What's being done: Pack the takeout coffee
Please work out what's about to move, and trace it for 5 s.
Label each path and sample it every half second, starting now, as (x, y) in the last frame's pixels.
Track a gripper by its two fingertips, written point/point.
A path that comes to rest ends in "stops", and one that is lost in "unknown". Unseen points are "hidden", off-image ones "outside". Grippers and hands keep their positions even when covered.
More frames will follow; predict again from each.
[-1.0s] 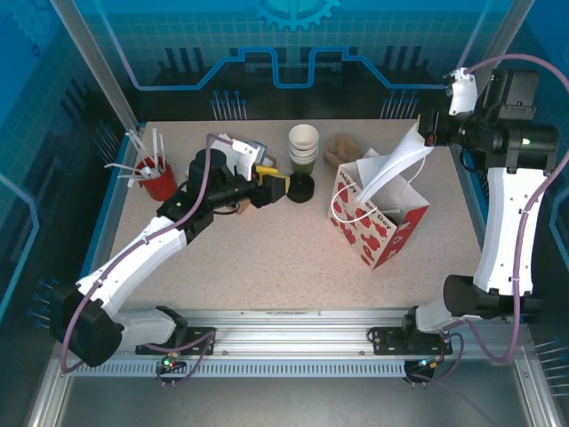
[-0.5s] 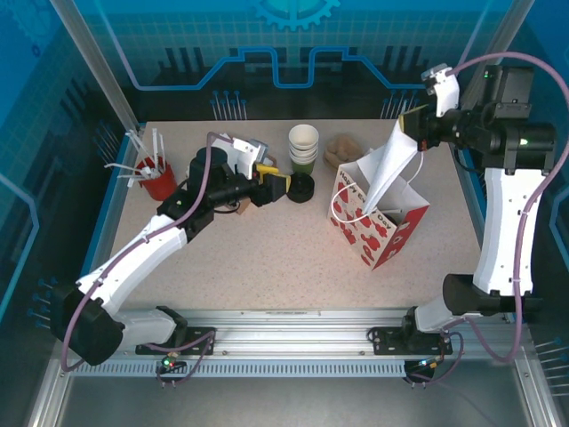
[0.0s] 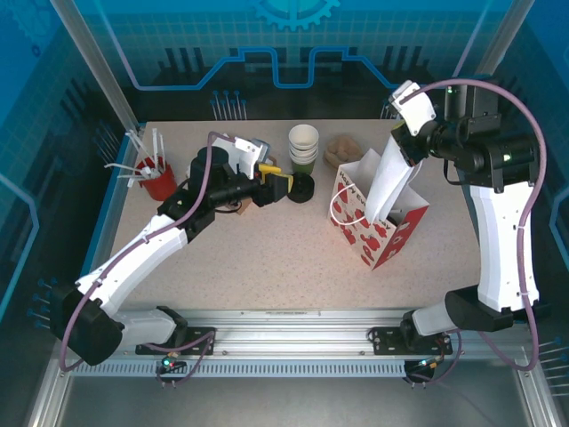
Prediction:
white paper napkin: (389, 175) (391, 166) (394, 165) (388, 172) (380, 182) (382, 192) (386, 199) stops
robot's left gripper: (281, 172)/(292, 179) (281, 169)/(292, 177) (282, 170)/(294, 178) (283, 171)/(295, 179) (283, 173)/(295, 181) (283, 177)/(294, 184) (270, 184)/(287, 191) (274, 193)/(290, 200) (330, 205)/(340, 209) (340, 208)/(342, 208) (342, 203)/(342, 203)
robot's right gripper: (396, 130)/(397, 129) (396, 120)/(396, 120) (395, 129)/(395, 128) (385, 153)/(385, 153) (382, 182)/(386, 179) (366, 184)/(379, 176) (373, 188)/(392, 180) (400, 187)/(431, 186) (402, 183)/(431, 185) (398, 182)/(416, 183) (391, 180)/(407, 181)

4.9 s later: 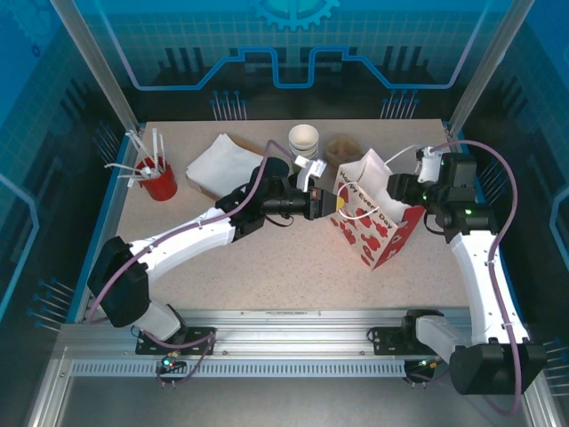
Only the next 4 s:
white paper napkin: (388, 200) (383, 200) (373, 200) (358, 199) stops
red-patterned paper bag: (376, 209) (372, 209) (360, 208) (346, 206) stops
robot's left gripper: (342, 203)/(343, 203) (336, 195)/(336, 195) (322, 188)/(323, 188) (307, 185)/(308, 185) (300, 187)/(311, 189) (209, 172)/(237, 171) (175, 207)/(205, 201) (186, 202)/(215, 201) (185, 201)/(215, 200)
robot's right gripper: (392, 180)/(409, 182) (383, 180)/(399, 182) (367, 181)/(383, 182) (347, 181)/(364, 180) (377, 165)/(406, 165) (419, 166)/(450, 172) (386, 200)/(416, 201) (375, 203)/(405, 199) (369, 203)/(399, 199)

